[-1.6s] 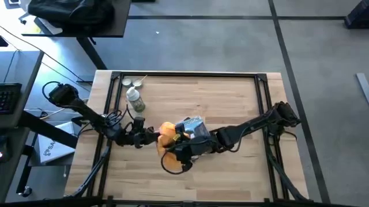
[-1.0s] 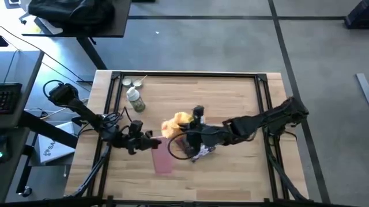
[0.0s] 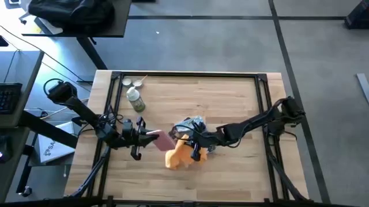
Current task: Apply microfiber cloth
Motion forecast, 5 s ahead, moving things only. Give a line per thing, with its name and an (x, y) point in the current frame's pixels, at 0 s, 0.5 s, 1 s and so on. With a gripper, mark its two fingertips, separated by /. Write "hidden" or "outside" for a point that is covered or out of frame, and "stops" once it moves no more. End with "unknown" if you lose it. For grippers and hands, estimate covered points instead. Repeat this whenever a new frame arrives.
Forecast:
smartphone in pink case: (161, 140) (162, 140) (162, 140) (162, 140) (162, 139) (162, 139) (162, 137) (162, 135) stops
right gripper: (179, 139)/(184, 144) (177, 139)/(178, 146) (175, 139)/(173, 149) (173, 140)/(169, 150) (172, 140)/(168, 149) (171, 140)/(167, 147) (170, 139)/(167, 145) (168, 138)/(166, 142) (168, 138)/(167, 141) (174, 135)/(171, 144) (189, 140)/(190, 151)

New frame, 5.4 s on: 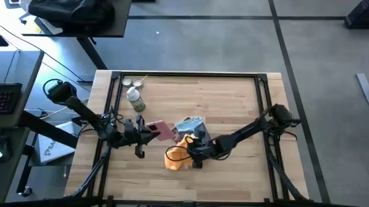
orange microfiber cloth: (182, 154) (176, 162) (171, 139) (166, 123) (165, 119) (165, 119) (166, 126) (170, 127) (173, 129) (171, 135) (168, 134)
smartphone in pink case: (160, 131) (161, 133) (165, 136) (167, 137) (167, 135) (167, 137) (166, 138) (173, 140) (178, 140) (168, 138) (167, 137)
left gripper: (160, 132)/(161, 133) (160, 133)/(161, 135) (162, 137)/(163, 139) (164, 137)/(164, 139) (165, 134)/(166, 136) (166, 135)/(167, 138) (164, 138)/(164, 140) (168, 141)/(168, 143) (172, 143)/(171, 145) (167, 138)/(166, 141) (164, 137)/(164, 140)
right gripper: (186, 147)/(188, 157) (180, 154)/(180, 156) (171, 138)/(171, 140) (164, 124)/(164, 126) (162, 118)/(162, 120) (163, 118)/(163, 120) (164, 131)/(164, 133) (169, 127)/(169, 129) (173, 125)/(173, 127) (170, 141)/(171, 143) (166, 142)/(166, 145)

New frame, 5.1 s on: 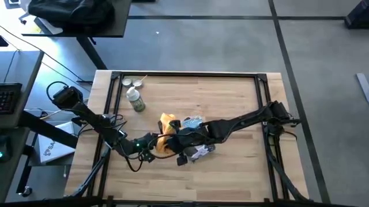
orange microfiber cloth: (168, 134) (168, 135) (174, 138) (172, 140) (180, 145) (194, 153) (206, 151) (215, 144) (221, 140) stops
smartphone in pink case: (167, 137) (164, 141) (164, 143) (167, 141) (166, 142) (162, 145) (160, 149) (158, 151) (160, 153) (168, 150) (169, 153)
left gripper: (163, 137)/(164, 140) (162, 140)/(163, 143) (161, 142)/(161, 145) (164, 140)/(164, 142) (163, 141)/(163, 144) (159, 145)/(159, 147) (156, 148)/(157, 150) (156, 150)/(156, 152) (159, 152)/(157, 154) (167, 150)/(165, 152) (167, 152)/(166, 154)
right gripper: (165, 142)/(165, 144) (165, 144)/(166, 146) (174, 148)/(174, 151) (168, 151)/(168, 154) (175, 150)/(175, 153) (190, 146)/(190, 149) (204, 140)/(204, 142) (215, 131)/(215, 134) (220, 127)/(220, 129) stops

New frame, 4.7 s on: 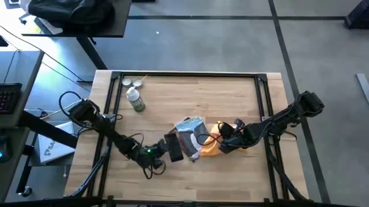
orange microfiber cloth: (223, 140) (223, 141) (225, 141) (225, 142) (229, 141) (239, 136) (241, 135) (241, 134) stops
smartphone in pink case: (174, 147) (165, 157) (164, 154) stops
left gripper: (171, 146)/(170, 149) (165, 156)/(163, 158) (163, 151)/(162, 156) (159, 147)/(157, 155) (155, 142)/(152, 150) (154, 131)/(153, 139) (154, 129)/(154, 137) (150, 125)/(150, 133) (146, 120)/(146, 128) (146, 113)/(146, 119) (147, 107)/(148, 110)
right gripper: (220, 126)/(220, 129) (220, 127)/(220, 130) (222, 127)/(222, 130) (220, 128)/(220, 131) (220, 127)/(220, 131) (233, 123)/(232, 128) (234, 118)/(232, 128) (235, 116)/(232, 125) (236, 114)/(233, 122) (236, 113)/(234, 118) (234, 114)/(234, 117)

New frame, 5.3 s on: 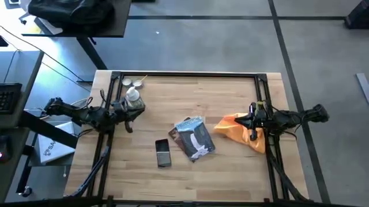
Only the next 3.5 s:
left gripper: (145, 108)/(145, 109) (144, 113)/(144, 115) (144, 115)/(144, 116) stops

